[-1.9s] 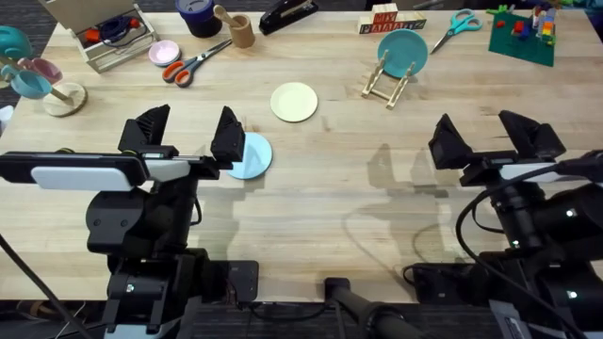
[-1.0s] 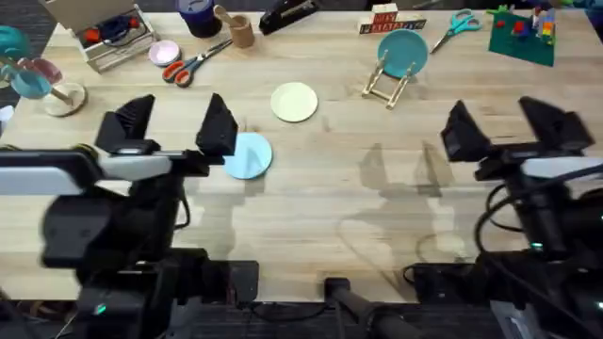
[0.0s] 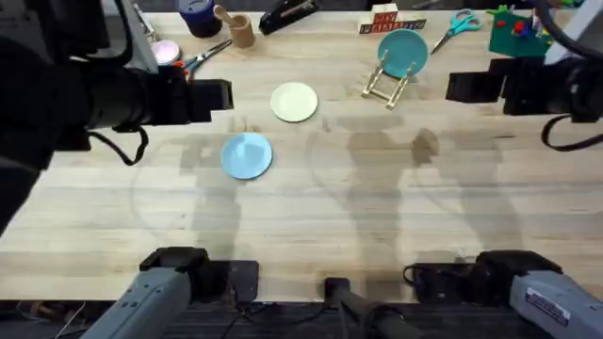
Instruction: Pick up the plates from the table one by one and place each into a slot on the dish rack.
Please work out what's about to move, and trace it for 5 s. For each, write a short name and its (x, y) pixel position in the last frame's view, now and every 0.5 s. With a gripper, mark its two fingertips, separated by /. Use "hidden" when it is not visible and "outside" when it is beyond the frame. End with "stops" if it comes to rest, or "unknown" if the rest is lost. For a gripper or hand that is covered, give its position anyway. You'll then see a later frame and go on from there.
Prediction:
robot's left gripper: (157, 99)/(214, 96) (198, 108)/(199, 108) (213, 123)/(213, 123) (223, 139)/(223, 139) (230, 153)/(230, 153) (228, 149)/(228, 149) (238, 146)/(238, 146) stops
robot's right gripper: (457, 87)/(513, 86) (447, 92)/(499, 94) (435, 92)/(482, 94) (434, 92)/(480, 94) (434, 91)/(481, 93) (434, 91)/(481, 93) (434, 91)/(481, 93) (426, 87)/(467, 100) (351, 95)/(388, 109) (291, 112)/(327, 123) (267, 134)/(303, 144)

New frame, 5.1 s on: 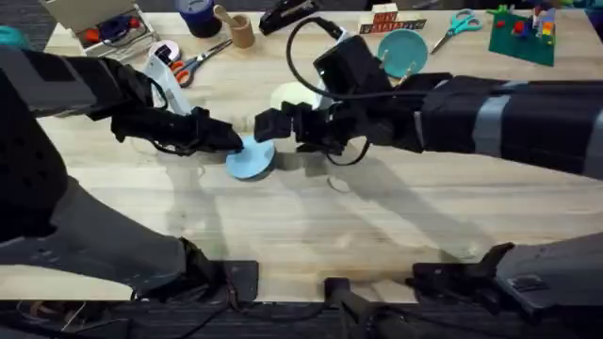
light blue plate: (251, 156) (251, 155) (251, 154) (251, 154) (252, 154) (299, 121) (358, 79) (409, 40) (429, 12) (440, 0) (428, 13)
robot's left gripper: (239, 143)/(239, 143) (240, 143)/(240, 143) (240, 142)/(240, 142) (240, 142)/(240, 142) (238, 141)/(238, 141) (228, 116)/(228, 116) (242, 70)/(242, 70) (249, 66)/(294, 87) stops
robot's right gripper: (262, 138)/(299, 147) (250, 145)/(286, 155) (245, 144)/(280, 155) (256, 156)/(258, 157) (255, 154)/(255, 154) (300, 132)/(300, 132) (354, 79)/(355, 79) (421, 38)/(421, 38) (433, 2)/(434, 2) outside (430, 11)/(430, 11)

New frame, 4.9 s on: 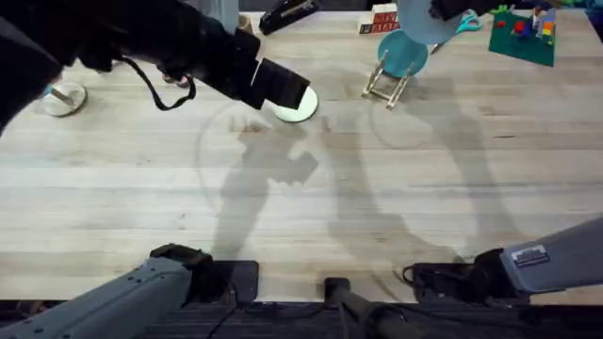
light blue plate: (430, 12) (421, 16) (418, 15) (413, 26) (407, 38) (402, 48) (399, 56) (399, 57) (399, 58) stops
robot's right gripper: (435, 9)/(435, 9) (426, 12)/(426, 12) (425, 12)/(425, 12) (414, 27)/(414, 27) (408, 38)/(408, 38) (406, 45)/(406, 45) (403, 52)/(403, 52) (402, 54)/(404, 51) (401, 55)/(405, 49) (432, 15)/outside (442, 22)/outside

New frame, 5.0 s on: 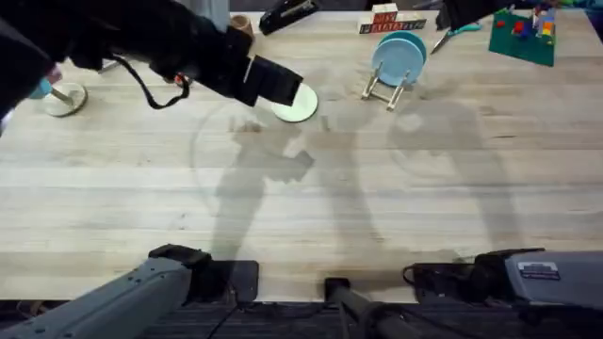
robot's left gripper: (240, 65)/(287, 86) (235, 69)/(282, 88) (238, 72)/(284, 89) (274, 70)/(274, 70) (269, 46)/(269, 46) (276, 61)/(276, 61) (280, 84)/(280, 84) (281, 86)/(281, 86) (282, 87)/(282, 87) (285, 94)/(285, 94) (286, 94)/(286, 94)
robot's right gripper: (442, 22)/outside (402, 78)/(445, 67) (402, 85)/(448, 78) (401, 89)/(447, 83) stops

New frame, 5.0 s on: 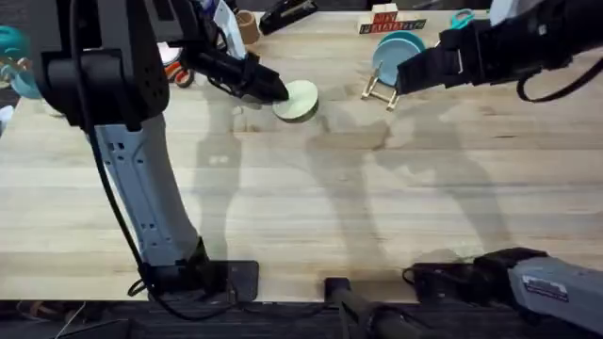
pale yellow plate: (295, 99) (295, 99) (295, 99) (295, 99) (294, 99) (293, 98) (293, 98) (291, 96) (298, 90) (319, 88) (382, 63)
robot's left gripper: (286, 94)/(286, 94) (286, 94)/(286, 94) (286, 94)/(286, 94) (286, 93)/(286, 93) (284, 92)/(284, 92) (284, 92)/(284, 92) (284, 92)/(284, 92) (282, 91)/(282, 91) (283, 93)/(283, 93) (270, 75)/(270, 75) (259, 59)/(259, 59)
robot's right gripper: (401, 89)/(447, 83) (367, 69)/(409, 79) (323, 77)/(362, 95) (319, 80)/(354, 100) (302, 89)/(335, 106) (296, 88)/(325, 105) (289, 87)/(312, 103) (302, 96)/(302, 96) (306, 97)/(306, 97) (331, 76)/(331, 77) (391, 65)/(391, 66)

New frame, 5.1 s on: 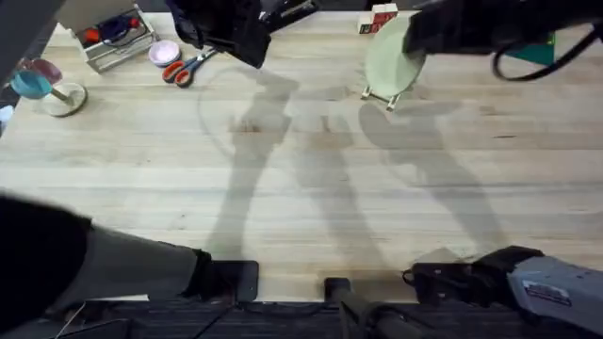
pale yellow plate: (396, 57) (436, 33) (434, 16) (432, 0) (433, 12) (422, 29) (410, 46) (404, 54) (398, 61) (393, 66) (393, 68)
robot's left gripper: (257, 59)/(257, 59) (272, 70)/(272, 70) (238, 76)/(298, 101) stops
robot's right gripper: (410, 49)/(410, 49) (452, 17)/(452, 17) outside outside (442, 1)/(442, 1) (432, 19)/(432, 19) (415, 34)/(415, 34) (407, 41)/(407, 41) (402, 51)/(402, 51) (400, 54)/(404, 47) (402, 52)/(408, 43)

